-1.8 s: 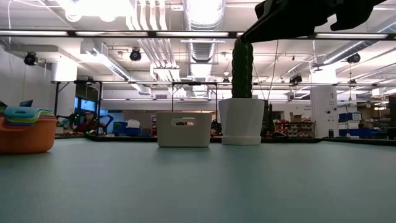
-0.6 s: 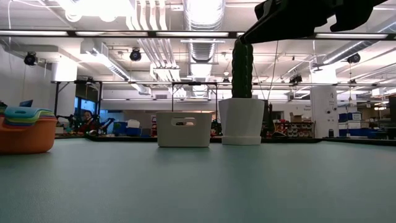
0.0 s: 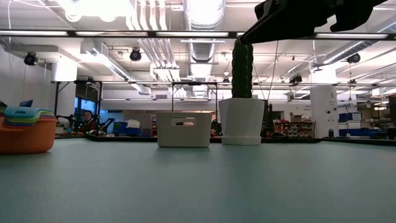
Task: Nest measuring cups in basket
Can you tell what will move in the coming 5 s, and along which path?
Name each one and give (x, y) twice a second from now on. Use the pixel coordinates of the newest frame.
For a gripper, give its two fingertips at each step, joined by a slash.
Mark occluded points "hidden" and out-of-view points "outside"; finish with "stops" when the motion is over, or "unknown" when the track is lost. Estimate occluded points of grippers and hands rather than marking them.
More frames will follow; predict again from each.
purple measuring cup: hidden (6, 62) (28, 66) (25, 81) (21, 97) (19, 103) (18, 106) (18, 109) (20, 110) stops
robot's left gripper: outside outside outside/(3, 72) outside outside outside outside/(2, 101) outside outside (21, 87)/(21, 87) (76, 81)/(76, 81)

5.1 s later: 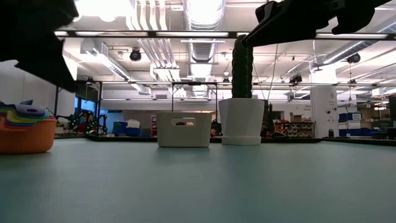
purple measuring cup: (22, 110) (22, 111) (19, 111) (19, 111) (19, 111) (19, 111) (19, 111) (19, 111) (20, 111) (28, 110) (37, 110)
robot's left gripper: (75, 90)/(75, 90) (53, 111)/(53, 111) (60, 96)/(60, 96) (67, 113)/(67, 113) (54, 81)/(54, 81) outside (13, 81)/outside (22, 105)/outside (17, 122)/outside (17, 121)/(5, 128) (38, 106)/(29, 112)

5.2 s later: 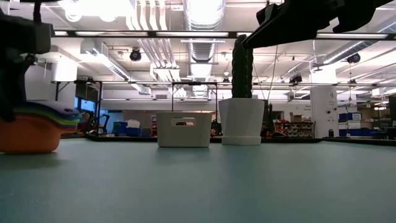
purple measuring cup: (41, 110) (45, 113) (36, 127) (43, 122) (31, 137) (22, 146) stops
stack of colorful measuring cups: (35, 129) (35, 130) (61, 128) stops
robot's left gripper: (23, 113)/(14, 119) (14, 122)/(9, 124) (12, 122)/(11, 123) (22, 117)/(22, 117) (28, 117)/(23, 121) (7, 104)/(1, 107) (11, 112)/(11, 111) (59, 91)/(59, 90) (80, 3)/(80, 3) stops
robot's right gripper: (248, 43)/(245, 44) (248, 43)/(245, 44) (249, 45)/(245, 45) (249, 46)/(246, 46) (250, 47)/(247, 48) (250, 48)/(247, 48) (226, 48)/(225, 48) (184, 48)/(186, 50) (128, 74)/(137, 76) (88, 100)/(101, 100) (79, 123)/(94, 122)

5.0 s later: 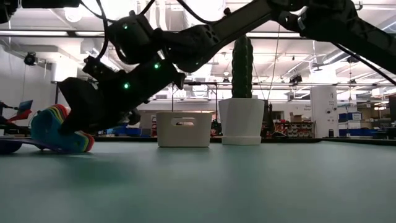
stack of colorful measuring cups: (62, 128) (60, 127) (54, 125) (77, 121) (100, 125) (111, 129) stops
robot's left gripper: (79, 3)/(79, 3) (79, 2)/(79, 2) outside outside outside outside outside (82, 13)/(79, 9) (91, 76)/(83, 87) (90, 102)/(87, 112) (95, 115)/(95, 124)
robot's right gripper: (79, 123)/(94, 122) (80, 125)/(85, 125) (87, 99)/(90, 103) (118, 84)/(120, 91) (131, 97)/(134, 107) (138, 97)/(142, 106) (156, 62)/(156, 68) (170, 17)/(167, 24) outside/(196, 2) outside outside

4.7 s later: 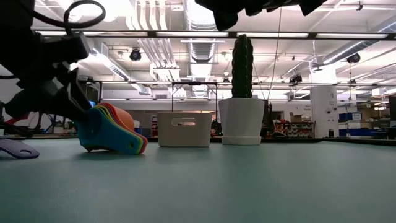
stack of colorful measuring cups: (111, 129) (111, 129) (113, 126) (105, 124) (94, 125) (91, 129) stops
robot's left gripper: (91, 110)/(88, 119) (98, 117)/(98, 124) (101, 117)/(102, 119) (93, 111)/(94, 110) (81, 118)/(82, 118) (79, 124)/(80, 124) (79, 113)/(78, 113) (85, 80)/(83, 76) outside outside outside
robot's right gripper: outside outside/(200, 0) outside/(201, 4) (210, 7)/(205, 12) (222, 6)/(215, 11) (227, 10)/(221, 16) (227, 10)/(221, 16) (228, 11)/(221, 16) (227, 7)/(220, 13) stops

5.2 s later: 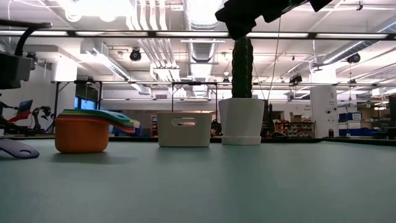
purple measuring cup: (15, 149) (19, 89) (101, 87) (101, 98) (100, 108) (99, 115) stops
robot's left gripper: outside outside (86, 89)/(86, 89) (83, 103)/(82, 104) (84, 102)/(81, 105) (106, 77)/(103, 80) (131, 96)/(131, 96) (141, 101)/(141, 101) (131, 118)/(131, 118) (129, 117)/(129, 117) (134, 86)/(134, 86)

